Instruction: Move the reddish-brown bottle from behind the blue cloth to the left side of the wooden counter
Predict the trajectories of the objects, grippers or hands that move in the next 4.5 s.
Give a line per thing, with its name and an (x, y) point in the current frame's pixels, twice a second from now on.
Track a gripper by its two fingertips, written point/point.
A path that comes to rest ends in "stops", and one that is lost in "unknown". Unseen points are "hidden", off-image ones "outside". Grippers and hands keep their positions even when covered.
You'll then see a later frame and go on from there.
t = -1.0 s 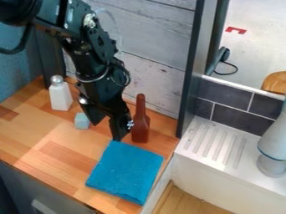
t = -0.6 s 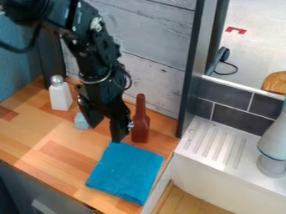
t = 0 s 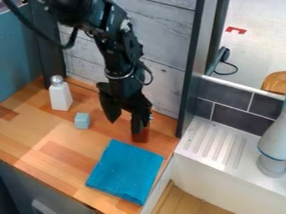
reddish-brown bottle: (140, 122) (140, 122) (140, 123) (138, 121) (126, 112) (65, 112) (17, 121) (17, 124) stops
black robot gripper: (112, 123)/(135, 134) (125, 113)/(149, 122) (130, 108)/(150, 115) (131, 108)/(144, 112) (116, 98)/(130, 102) (54, 96)/(68, 100) (3, 107)/(17, 110) (5, 110)/(19, 114) (3, 112)/(22, 115) (1, 110)/(30, 115)

